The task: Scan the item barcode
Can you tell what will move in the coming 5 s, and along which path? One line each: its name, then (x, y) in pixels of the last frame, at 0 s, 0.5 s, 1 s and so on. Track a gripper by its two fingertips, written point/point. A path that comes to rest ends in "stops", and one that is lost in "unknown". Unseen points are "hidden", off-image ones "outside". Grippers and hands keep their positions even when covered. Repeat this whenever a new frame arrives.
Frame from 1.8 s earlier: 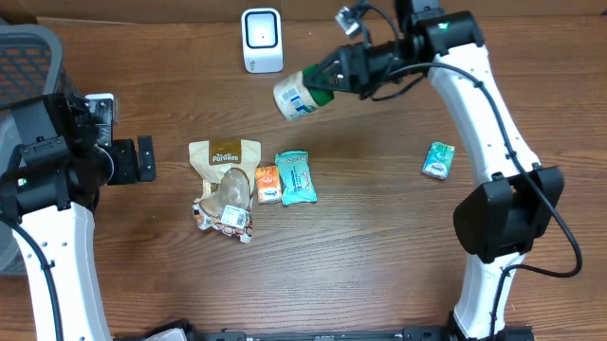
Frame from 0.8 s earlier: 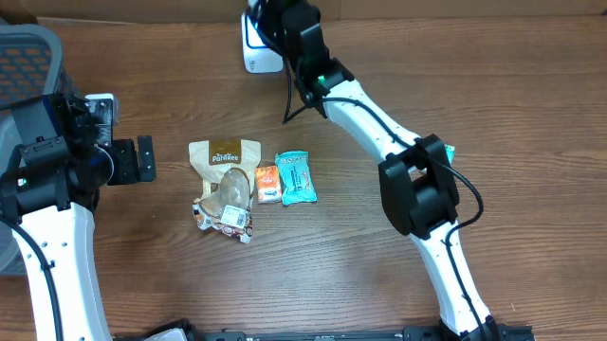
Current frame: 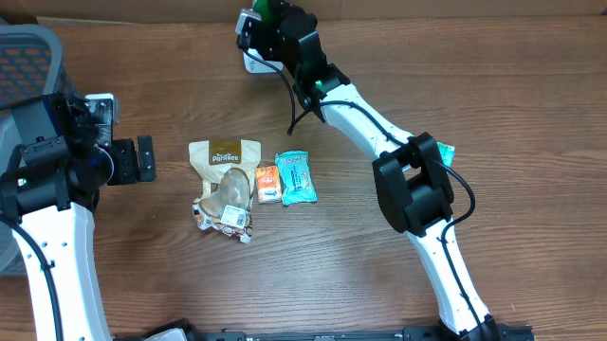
white jar with green lid: (267, 8) (268, 7) (301, 41) (355, 99) (410, 157) (421, 153) (437, 149) stops
small teal tissue pack: (438, 160) (438, 160) (438, 160) (438, 160) (438, 160) (447, 163) (459, 167) stops
robot's right gripper: (262, 23)/(270, 0) (262, 24)/(271, 0) (282, 31)/(305, 11) (367, 100)/(394, 90) (397, 144)/(422, 142) (406, 140)/(431, 138) (425, 139)/(455, 140) (412, 115)/(456, 120) (348, 124)/(382, 128) (317, 160)/(344, 162) (307, 166)/(331, 168)

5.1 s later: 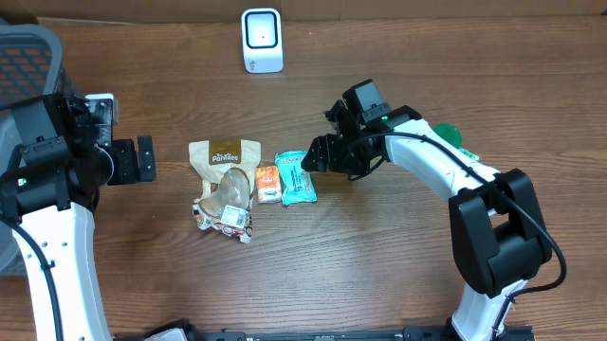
teal wipes packet: (296, 177) (296, 177) (296, 179) (312, 178) (316, 178) (316, 178) (313, 177) (322, 160) (346, 125) (350, 138) (340, 158)
robot's right gripper: (305, 167)/(328, 168) (300, 177)/(314, 178) (301, 182)/(301, 182) (321, 164)/(321, 164) (328, 159)/(348, 154) (321, 178)/(337, 176) (320, 185)/(324, 185) (330, 173)/(330, 173) (366, 145)/(366, 145) (343, 168)/(353, 162) (309, 184)/(329, 169)

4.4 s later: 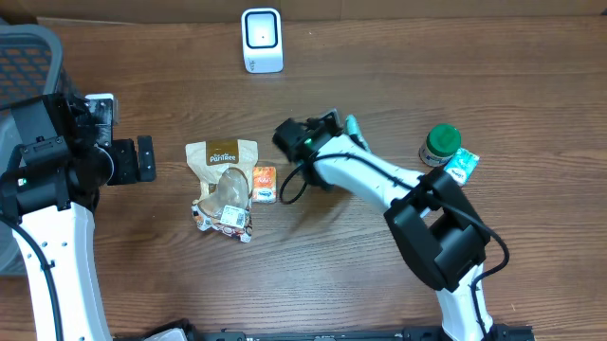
teal wipes packet: (353, 134) (340, 157) (340, 160) (340, 160) (340, 160) (340, 160) (340, 160) (334, 169) (329, 174) (326, 178) (324, 180)
robot's right gripper: (358, 159)/(364, 155) (309, 193)/(329, 176) (344, 134)/(362, 134) (356, 126)/(364, 127) (327, 144)/(335, 140) (341, 136)/(341, 136) (360, 130)/(360, 130) (339, 144)/(339, 144) (315, 147)/(316, 147) (360, 121)/(365, 120) (361, 140)/(378, 140)

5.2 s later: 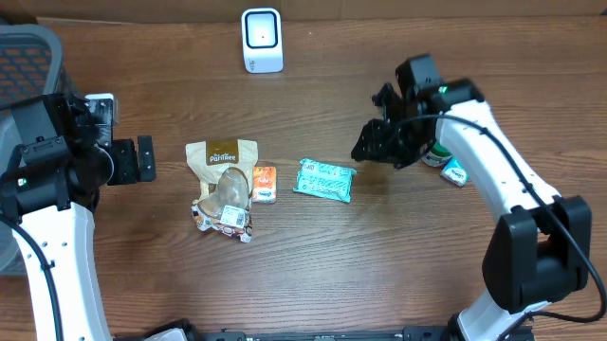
teal wipes packet: (324, 180) (324, 180) (324, 180) (320, 178) (329, 164) (337, 158) (339, 152) (338, 132) (329, 73) hidden (285, 2)
robot's right gripper: (354, 156)/(370, 158) (346, 178)/(362, 184) (330, 180)/(341, 185) (332, 181)/(332, 182) (343, 158)/(343, 158) (354, 163)/(354, 163) (354, 164)/(354, 164) (357, 169)/(357, 169) (343, 60)/(343, 60) outside (284, 1)/(284, 1)

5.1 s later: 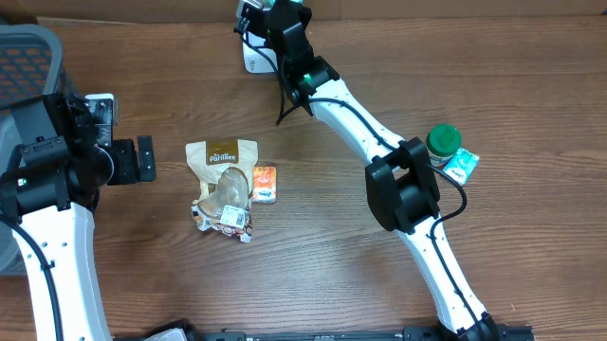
teal wipes packet: (285, 2) (273, 9) (268, 12) (268, 11) hidden (369, 39) (393, 106) (389, 150) (396, 170) (400, 174) (401, 175)
robot's right gripper: (283, 0)/(283, 0) (275, 11)/(275, 11) (270, 13)/(270, 12) (271, 12)/(271, 12) outside (422, 64)/(422, 64) (399, 114)/(399, 114) (398, 151)/(398, 152) (405, 160)/(426, 174) (367, 157)/(374, 158) (370, 178)/(376, 177)

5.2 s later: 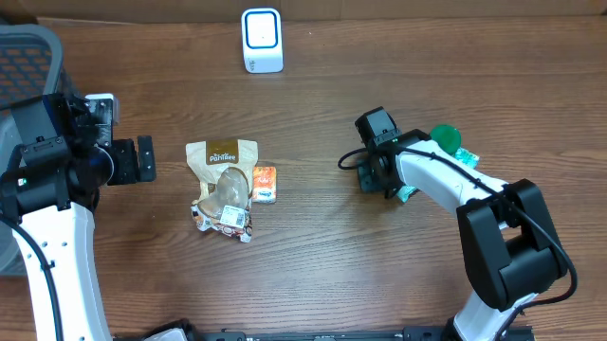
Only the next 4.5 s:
teal wipes packet: (401, 175) (414, 170) stops
robot's right gripper: (373, 181)/(380, 180) (391, 173)/(397, 172) (370, 149)/(374, 148) (305, 156)/(318, 156) (285, 172)/(303, 172) (305, 160)/(322, 162) (300, 164)/(317, 166) (297, 166)/(315, 168) (279, 168)/(296, 170) (274, 183)/(291, 184)

